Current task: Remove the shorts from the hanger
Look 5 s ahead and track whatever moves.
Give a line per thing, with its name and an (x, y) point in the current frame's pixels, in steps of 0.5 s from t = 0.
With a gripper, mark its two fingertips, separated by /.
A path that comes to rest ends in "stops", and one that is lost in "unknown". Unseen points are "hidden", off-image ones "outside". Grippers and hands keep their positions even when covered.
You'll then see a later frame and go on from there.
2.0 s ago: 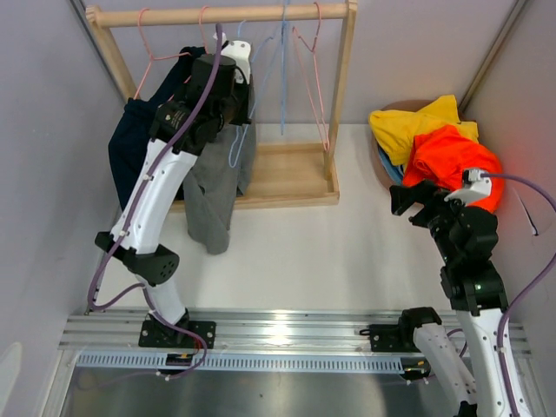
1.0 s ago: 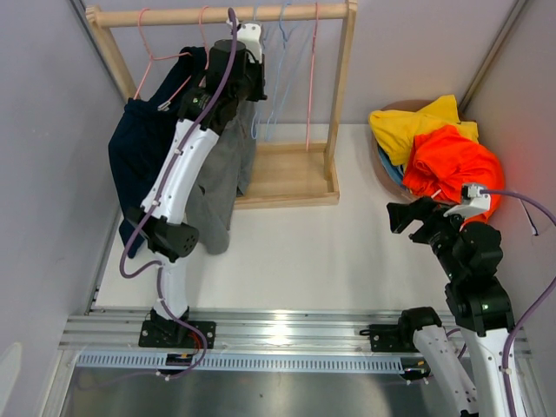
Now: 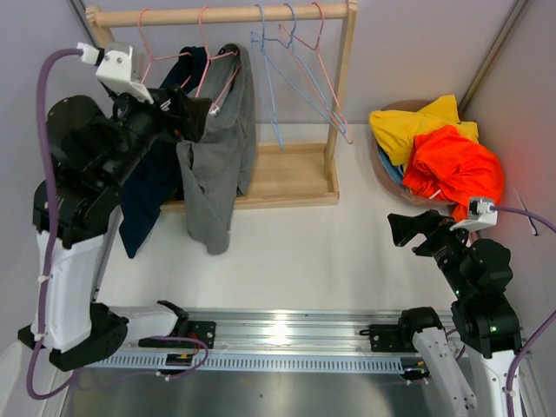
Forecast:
grey shorts: (217, 156) (217, 156) (221, 150) (222, 149) (186, 173) (198, 182) (218, 230) (219, 233) (219, 233) (220, 234) (222, 237)
navy shorts: (158, 146) (158, 146) (163, 146) (165, 146) (161, 152) (160, 152) (170, 148) stops
pink wire hanger: (213, 70) (213, 70) (214, 68) (215, 68) (190, 80) (206, 99) (254, 195) (256, 200) (256, 200) (254, 199) (247, 198)
robot's left gripper: (173, 91)/(212, 99) (195, 87)/(227, 89) (207, 81)/(207, 81) (209, 80)/(209, 80) (182, 72)/(182, 72) (179, 62)/(179, 62) (173, 152)/(173, 152) (246, 205)/(262, 212) (255, 199)/(269, 206) (257, 213)/(270, 218) (263, 216)/(263, 216)
robot's right gripper: (391, 214)/(419, 220) (394, 220)/(422, 225) (394, 221)/(423, 226) (395, 222)/(424, 227) (394, 223)/(423, 228) (396, 226)/(425, 231) (387, 225)/(415, 223) (388, 233)/(417, 229) (385, 237)/(413, 233) stops

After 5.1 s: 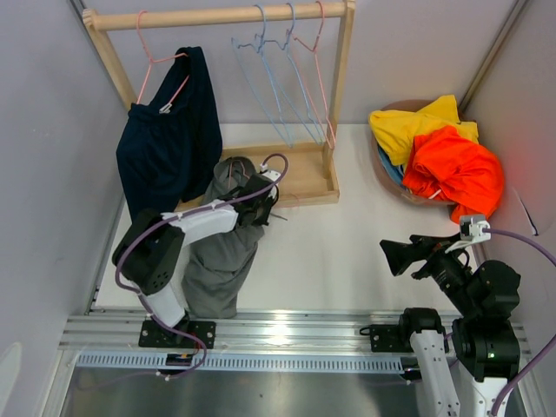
grey shorts: (222, 238) (236, 246) (228, 259) (219, 282) (219, 288) (219, 288) (219, 289) (305, 243) (450, 147) (436, 121) (417, 149)
pink wire hanger: (246, 198) (265, 187) (233, 201) (207, 207) (205, 200) (191, 196) (184, 200) (182, 196) (187, 191) (213, 182) (215, 177)
blue wire hanger: (264, 78) (276, 75) (259, 78) (264, 75) (263, 76) (260, 76) stops
robot's left gripper: (263, 217)/(263, 217) (273, 194)/(273, 194) (236, 227)/(236, 227) (228, 225)/(228, 225) (216, 209)/(216, 209) (202, 204)/(202, 204) (194, 210)/(194, 210) (193, 206)/(193, 206) (202, 199)/(202, 199) (229, 190)/(229, 190) (224, 177)/(224, 177)
robot's right gripper: (383, 240)/(412, 235) (385, 233)/(413, 227) (379, 222)/(404, 210) (326, 235)/(341, 220) (279, 275)/(306, 257) (251, 292)/(277, 278) (248, 286)/(248, 285) (325, 211)/(326, 211) (498, 49)/(498, 49) (511, 43)/(511, 43) (439, 93)/(471, 102)

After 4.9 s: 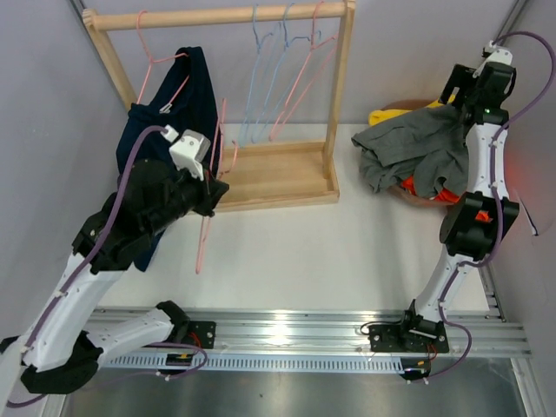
pink wire hanger: (215, 182) (216, 134) (226, 75) (228, 68) (226, 76) (228, 78) (224, 80) stops
robot's left gripper: (228, 185)/(228, 185) (220, 138)/(220, 138) (235, 63)/(235, 63) (235, 55)/(235, 55) (228, 57)/(232, 56) (211, 74)/(233, 72) (143, 93)/(176, 90) (129, 90)/(155, 83) (126, 69)/(151, 62) (129, 82)/(152, 74) (150, 92)/(161, 88)
robot's right gripper: (446, 93)/(476, 100) (399, 130)/(433, 135) (356, 191)/(388, 188) (360, 202)/(394, 200) (360, 208)/(394, 206) (366, 213)/(400, 212) (369, 216)/(401, 214) (368, 221)/(401, 219) (362, 225)/(395, 223) stops

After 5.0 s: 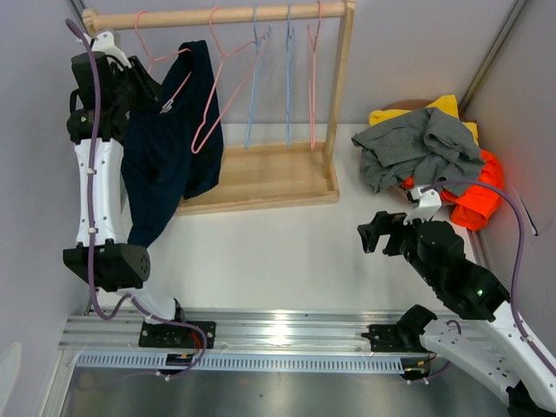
navy shorts: (171, 141) (168, 151) (161, 156) (182, 152) (184, 154) (189, 153) (188, 158) (172, 172) (173, 216) (199, 244) (229, 259)
pink wire hanger: (162, 70) (169, 75) (161, 73) (176, 73) (178, 74) (177, 73) (176, 75) (135, 80) (148, 163) (201, 203) (221, 221)
robot's left gripper: (150, 92)/(161, 88) (148, 68)/(160, 65) (132, 55)/(145, 52) (166, 83)/(178, 80) (162, 67)/(188, 64) (177, 79)/(183, 78) (183, 77)/(183, 77) (139, 84)/(139, 84) (145, 165)/(145, 165) (207, 212)/(207, 212) (221, 235)/(221, 235)
robot's right gripper: (360, 226)/(392, 223) (359, 228)/(392, 225) (363, 228)/(395, 226) (363, 228)/(395, 226) (362, 229)/(394, 227) (361, 229)/(393, 227) (361, 229)/(393, 227) (358, 229)/(389, 226) (352, 216)/(385, 211) (332, 211)/(360, 196) (312, 215)/(337, 195)

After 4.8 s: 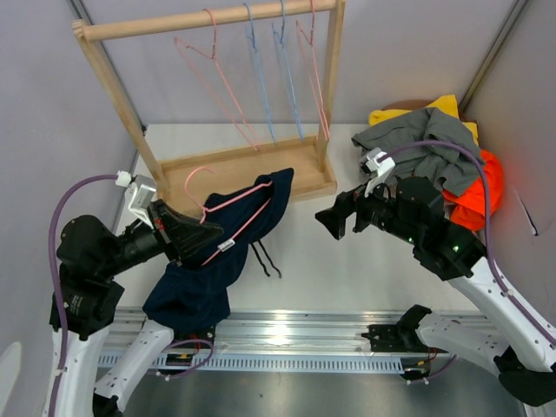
navy shorts: (214, 259) (247, 259) (255, 257) (273, 251) (276, 267) (348, 216) (446, 139) (447, 150) (433, 161) stops
pink wire hanger: (221, 219) (222, 224) (222, 223) (232, 209) (232, 183) (178, 168) (129, 166) (180, 182) (172, 147) (167, 100) (169, 88)
robot's left gripper: (222, 226)/(222, 226) (219, 235)/(219, 235) (225, 230)/(225, 230) (224, 226)/(224, 226) (218, 213)/(218, 213) (215, 130)/(215, 130) (132, 171)/(132, 171) (183, 182)/(183, 182) (173, 139)/(173, 139) (167, 89)/(167, 89) (170, 81)/(170, 81)
robot's right gripper: (317, 215)/(343, 196) (311, 213)/(336, 193) (325, 206)/(326, 206) (393, 167)/(393, 167) (368, 193)/(369, 193) (337, 199)/(337, 199) (497, 37)/(498, 37) (429, 108)/(457, 122) (376, 163)/(408, 167) (355, 214)/(385, 215) (354, 218)/(384, 219)

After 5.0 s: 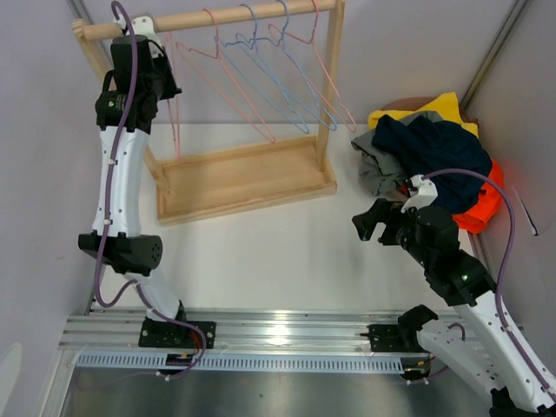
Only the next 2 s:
robot's left gripper: (171, 81)/(171, 81) (157, 109)/(173, 106) (143, 133)/(178, 127) (162, 193)/(194, 207) (179, 210)/(207, 220)
robot's right gripper: (355, 218)/(384, 219) (354, 222)/(383, 223) (359, 215)/(389, 215) (394, 198)/(428, 198) (412, 207)/(448, 209)

